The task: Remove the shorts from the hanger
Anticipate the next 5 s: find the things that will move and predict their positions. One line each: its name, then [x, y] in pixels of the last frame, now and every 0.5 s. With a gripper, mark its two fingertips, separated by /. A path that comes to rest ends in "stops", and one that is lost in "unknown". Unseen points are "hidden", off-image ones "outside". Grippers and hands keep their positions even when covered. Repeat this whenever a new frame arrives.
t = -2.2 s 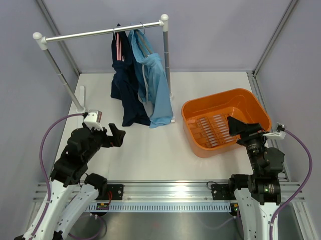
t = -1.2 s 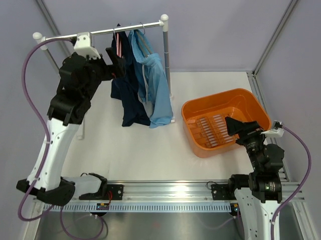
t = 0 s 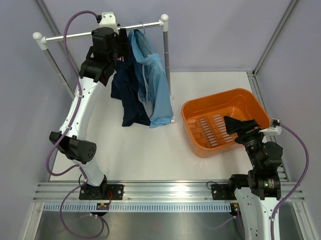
navy blue shorts: [128, 86] [128, 86] [128, 86] [126, 83] [123, 87] [124, 104] [125, 126] [130, 144] [132, 149] stops
pink hanger: [119, 55] [119, 55] [119, 55] [117, 53] [113, 59] [114, 79] [120, 104] [131, 128] [137, 137] stops
robot's left gripper: [107, 45]/[124, 44] [109, 47]/[124, 46] [117, 46]/[118, 46] [117, 47]/[117, 47] [110, 45]/[110, 45] [116, 70]/[116, 70] [120, 97]/[120, 97] [134, 122]/[135, 122] [142, 131]/[142, 132] stops
robot's right gripper: [226, 116]/[235, 123] [226, 116]/[235, 123] [226, 116]/[235, 123] [226, 115]/[235, 122] [225, 116]/[235, 122] [221, 117]/[231, 122] [211, 118]/[221, 119] [174, 126]/[186, 122] [154, 126]/[168, 122] [152, 127]/[162, 123] [161, 124]/[161, 124]

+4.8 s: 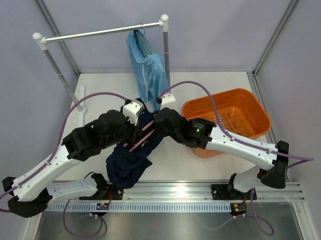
navy blue shorts: [132, 149] [131, 149] [130, 149] [126, 149] [131, 146] [133, 146] [134, 143] [134, 141] [146, 150] [182, 114] [256, 96]
pink hanger: [137, 138] [135, 137] [132, 138] [126, 137] [137, 122] [137, 105] [133, 81] [121, 59] [104, 48] [105, 78] [118, 90]
robot's left gripper: [143, 132]/[143, 132] [138, 134]/[138, 134] [137, 138]/[137, 138] [132, 136]/[132, 136] [137, 121]/[137, 121] [132, 97]/[133, 97] [132, 74]/[132, 74] [119, 59]/[119, 59] [100, 48]/[100, 48] [102, 75]/[102, 75] [116, 85]/[116, 85]
robot's right gripper: [156, 126]/[161, 124] [165, 118]/[165, 118] [171, 112]/[171, 112] [167, 113]/[167, 113] [162, 118]/[162, 118] [149, 123]/[149, 123] [147, 125]/[147, 125] [148, 128]/[148, 128] [158, 120]/[158, 120] [211, 52]/[211, 52] outside

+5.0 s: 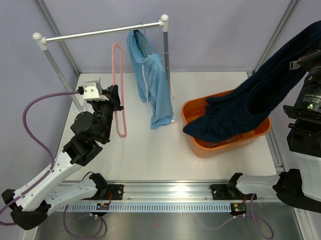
navy blue shorts: [257, 95] [234, 109] [218, 117] [215, 128] stops
pink hanger: [118, 91] [117, 96] [114, 103] [121, 110] [117, 98] [114, 77] [110, 67] [109, 62] [109, 57] stops
robot's left gripper: [116, 85]/[116, 85] [115, 90]/[116, 90] [113, 96]/[114, 96] [121, 99]/[122, 99] [120, 89]/[120, 89] [116, 67]/[116, 67] [108, 57]/[108, 57] [108, 52]/[108, 52] [106, 46]/[107, 46] [108, 48]/[109, 48] [107, 49]/[107, 49]
robot's right gripper: outside [242, 52]/[242, 52] [235, 86]/[235, 87] [219, 104]/[237, 108] [214, 107]/[232, 110] [208, 106]/[225, 108] [204, 105]/[220, 107] [201, 105]/[217, 105] [200, 104]/[217, 105] [199, 106]/[215, 107] [198, 109]/[214, 109]

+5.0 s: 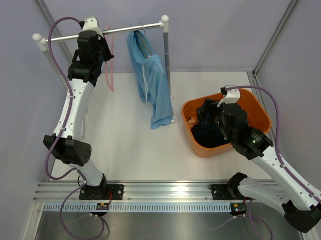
pink hanger: [109, 58] [105, 58] [103, 59] [102, 56] [102, 57] [101, 59] [102, 59] [103, 59] [102, 58] [102, 57] [106, 58]
light blue shorts: [152, 80] [152, 80] [152, 80] [152, 80] [152, 80] [152, 80] [152, 80] [152, 80] [153, 79] [152, 79] [146, 82]
robot's left gripper: [107, 49]/[107, 49] [103, 54]/[105, 53] [97, 54]/[100, 54] [88, 55]/[92, 54] [110, 48]/[118, 48] [137, 49]/[146, 48] [143, 40]/[153, 38] [139, 41]/[148, 38] [139, 40]/[144, 38] [143, 40]/[143, 39] [139, 41]/[139, 40]
robot's right gripper: [198, 109]/[214, 109] [198, 110]/[214, 110] [197, 110]/[213, 110] [196, 111]/[212, 111] [196, 111]/[212, 111] [200, 116]/[217, 115] [202, 117]/[218, 117] [202, 118]/[218, 118] [201, 118]/[218, 118] [201, 118]/[217, 117] [200, 117]/[216, 116]

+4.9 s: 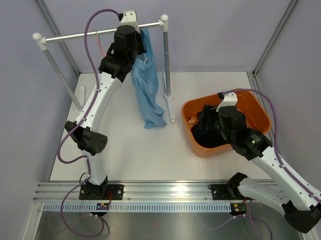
light blue shorts: [146, 82] [142, 85] [137, 96] [133, 119] [132, 134] [133, 138] [133, 138] [132, 138] [132, 139] [137, 139] [141, 137]
grey hanger: [141, 52] [139, 56] [135, 68] [134, 98] [136, 117] [139, 123] [138, 122] [136, 122] [135, 120] [145, 111] [152, 89]
robot's left gripper: [140, 41]/[140, 41] [139, 43]/[139, 43] [137, 55]/[138, 55] [138, 85]/[139, 85] [143, 107]/[143, 107] [146, 112]/[147, 112] [145, 114]/[146, 114] [138, 117]/[138, 117] [135, 117]/[135, 117] [143, 109]/[143, 109] [152, 81]/[152, 82]
robot's right gripper: [200, 117]/[216, 116] [199, 116]/[215, 116] [197, 117]/[213, 116] [177, 113]/[192, 110] [158, 117]/[173, 113] [152, 114]/[165, 111] [161, 107]/[161, 107] [167, 101]/[167, 101] [167, 101]/[167, 101] [164, 106]/[164, 106] [158, 118]/[158, 118]

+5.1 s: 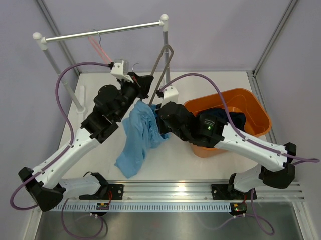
light blue shorts: [141, 136] [144, 132] [156, 135] [164, 149] [185, 92] [206, 99] [223, 108] [222, 122] stops
grey hanger: [153, 85] [154, 68] [154, 56] [146, 54] [116, 70] [120, 84] [124, 95] [128, 97] [132, 88] [131, 70] [133, 64]
robot's left gripper: [152, 77]/[152, 77] [153, 58]/[153, 58] [152, 42]/[152, 42] [143, 43]/[144, 43] [114, 61]/[114, 61] [125, 81]/[125, 81] [124, 84]/[124, 84] [131, 85]/[132, 85] [135, 73]/[135, 73] [135, 56]/[136, 57] [134, 47]/[135, 47]
robot's right gripper: [157, 120]/[157, 120] [157, 126]/[157, 126] [168, 124]/[168, 124] [172, 116]/[172, 116] [230, 37]/[230, 37] [271, 50]/[271, 50] [227, 65]/[227, 65] [228, 99]/[244, 103] [222, 101]/[243, 106] [212, 106]/[232, 107] [208, 106]/[227, 105]

